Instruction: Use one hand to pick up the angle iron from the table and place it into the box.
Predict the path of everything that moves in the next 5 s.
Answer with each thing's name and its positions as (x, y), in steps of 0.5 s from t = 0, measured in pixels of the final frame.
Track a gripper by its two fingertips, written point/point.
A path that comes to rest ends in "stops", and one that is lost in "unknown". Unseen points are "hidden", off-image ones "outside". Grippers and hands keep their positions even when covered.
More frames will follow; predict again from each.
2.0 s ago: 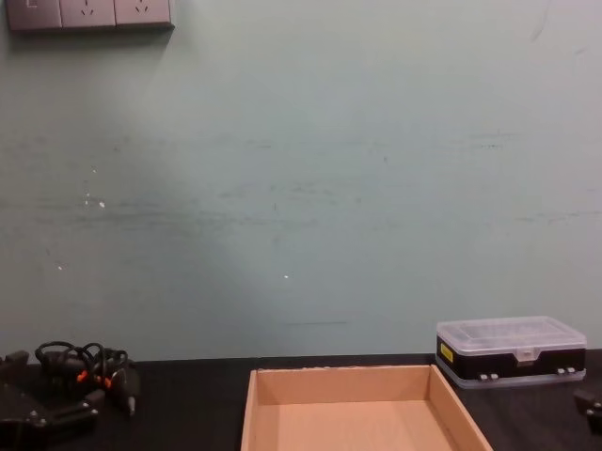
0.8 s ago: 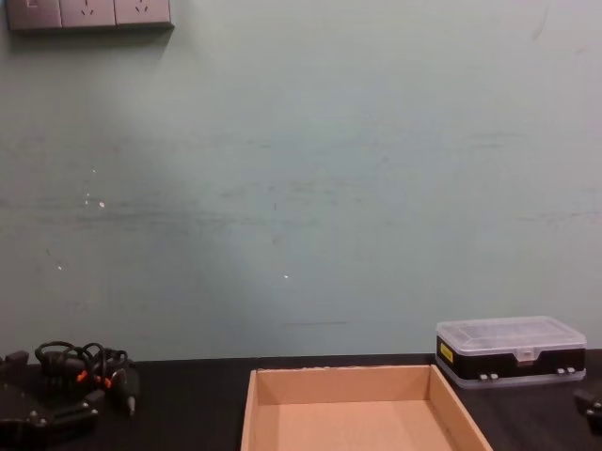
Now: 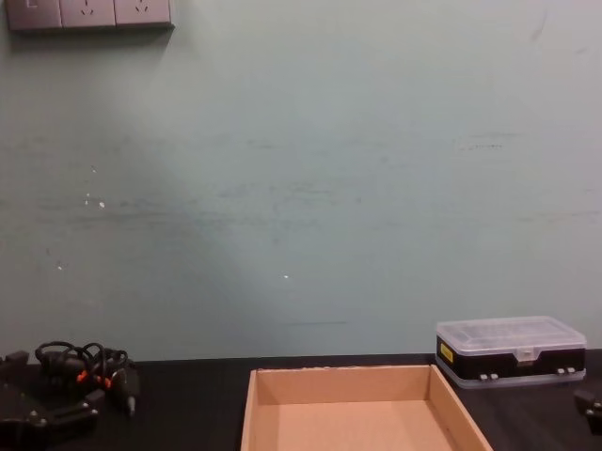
robot's right gripper: (583, 402)/outside (587, 396)/outside (587, 405)/outside outside/(598, 383) outside outside outside outside outside outside outside

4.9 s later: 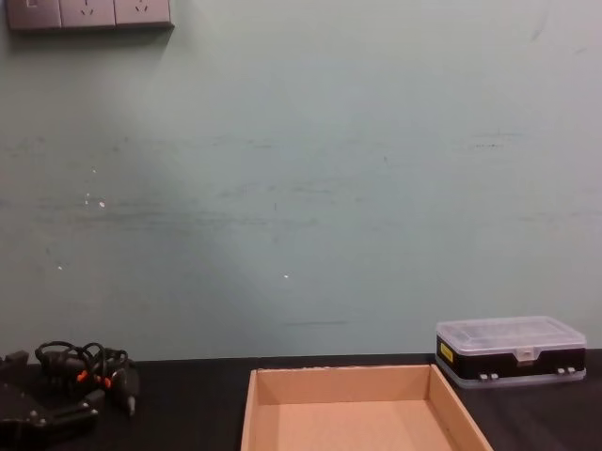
silver angle bracket: hidden (487, 421) (446, 386) (411, 409) (409, 428) (414, 438) stops
robot's right gripper: outside (513, 422)/(516, 414) (460, 361)/(466, 355) (416, 391)/(422, 386) (411, 412)/(417, 407) (404, 393)/(426, 375) (420, 363)/(470, 330) (452, 356)/(509, 315) (458, 440)/(510, 369) outside outside

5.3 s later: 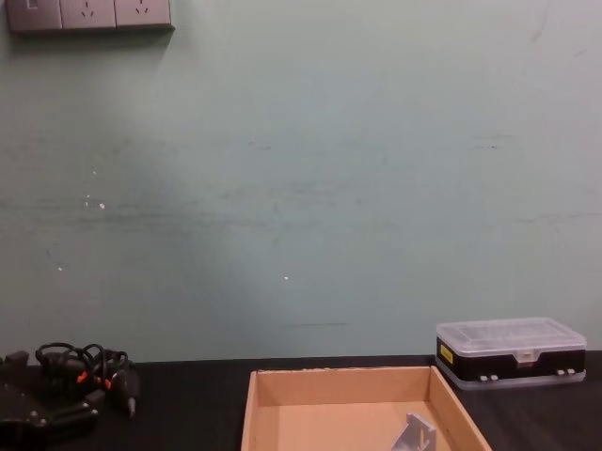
silver angle bracket: hidden hidden hidden hidden hidden hidden hidden (408, 391) (367, 398) (333, 408) (333, 432)
robot's right gripper: outside outside outside outside outside outside outside (417, 359)/(446, 338) (357, 378)/(385, 361) (325, 413)/(351, 394) (324, 432)/(350, 413)

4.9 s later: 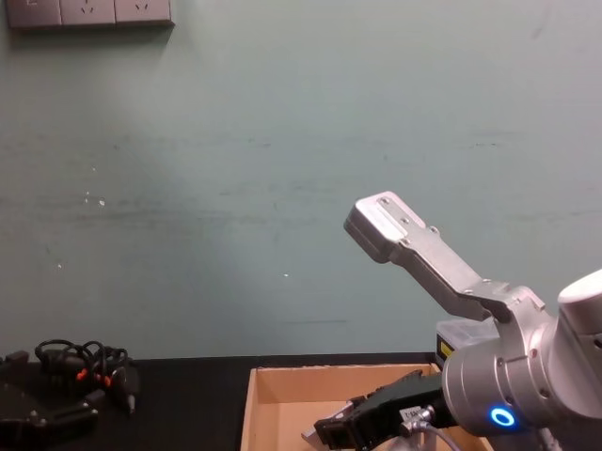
silver angle bracket: (331, 429) (340, 443) stops
robot's right gripper: (324, 432)/(349, 412) (322, 437)/(364, 407) (340, 398)/(398, 358) (395, 387)/(436, 327) outside/(444, 386) outside outside outside outside outside outside

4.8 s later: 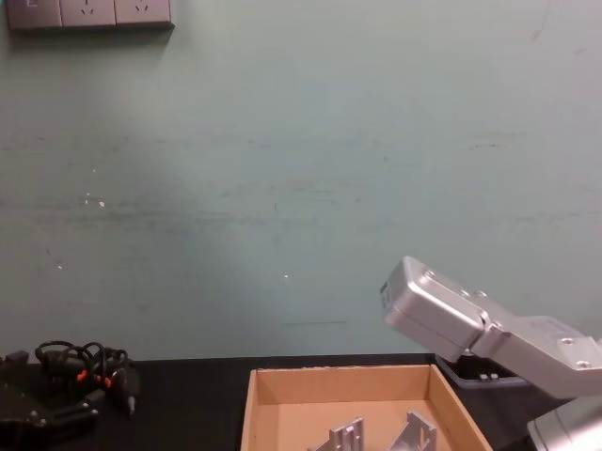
silver angle bracket: hidden hidden hidden hidden hidden (404, 341) (402, 360) (398, 381) (395, 390) (392, 399) (389, 406)
robot's right gripper: outside outside outside outside (389, 378)/(407, 350) (394, 339)/(419, 322) (393, 361)/(420, 348) (385, 382)/(411, 368) (374, 391)/(410, 371) (365, 379)/(422, 350) (388, 371)/(444, 330)

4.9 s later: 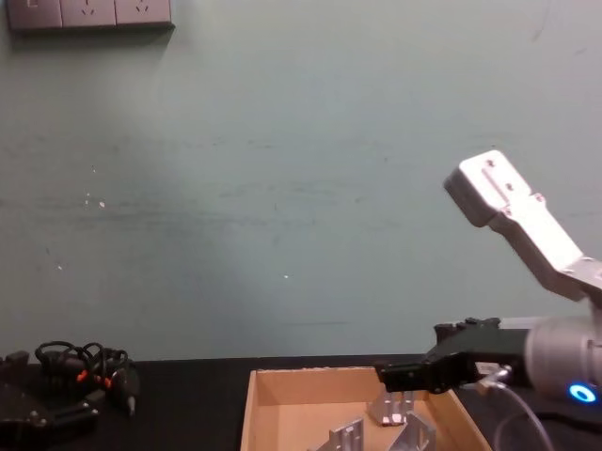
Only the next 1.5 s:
robot's right gripper: (380, 373)/(437, 335) (450, 353)/(510, 304) (506, 361)/(572, 312) (508, 361)/(574, 312)

